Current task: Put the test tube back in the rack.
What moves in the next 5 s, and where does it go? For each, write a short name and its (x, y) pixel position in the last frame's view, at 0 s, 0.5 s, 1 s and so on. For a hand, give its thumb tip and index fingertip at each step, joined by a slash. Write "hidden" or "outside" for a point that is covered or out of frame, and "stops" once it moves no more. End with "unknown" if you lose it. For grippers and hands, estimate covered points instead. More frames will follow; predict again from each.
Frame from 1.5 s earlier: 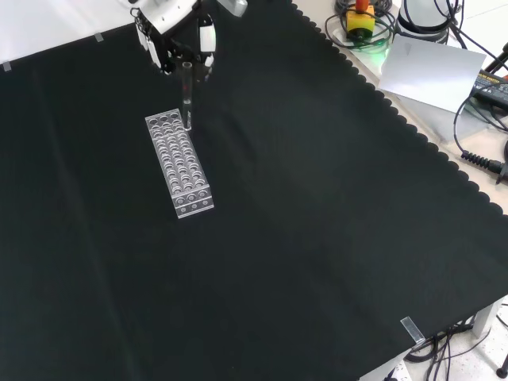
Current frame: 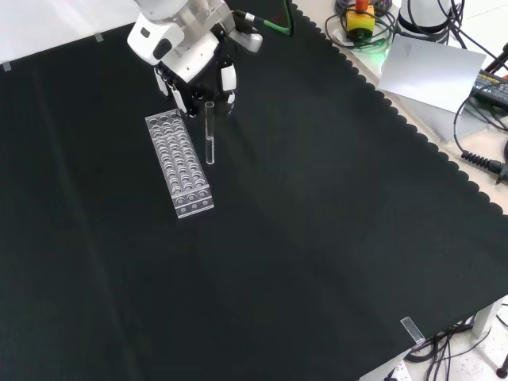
clear test tube: (210, 133) (205, 136) (201, 140) (197, 143) (196, 146) (194, 148) (191, 151) (192, 153) (194, 157) (196, 162) (199, 168)
white and black robot hand: (219, 109)/(203, 108) (215, 114)/(198, 114) (210, 118)/(193, 121) (205, 123)/(188, 127) (203, 125)/(185, 131) (200, 128)/(183, 135) (197, 131)/(179, 138) (198, 133)/(180, 141) (199, 137)/(182, 144) (202, 142)/(184, 149) (204, 148)/(187, 154)

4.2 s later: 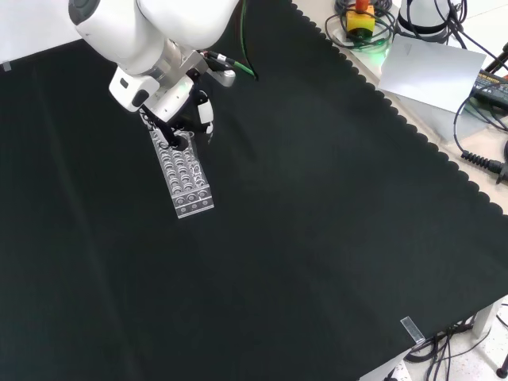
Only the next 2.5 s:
clear test tube: (194, 158) (197, 164) (201, 171) (204, 177) stops
white and black robot hand: (200, 138)/(183, 145) (203, 144)/(186, 151) (207, 151)/(190, 157) (213, 157)/(193, 165) (216, 157)/(179, 171) (217, 155)/(156, 176)

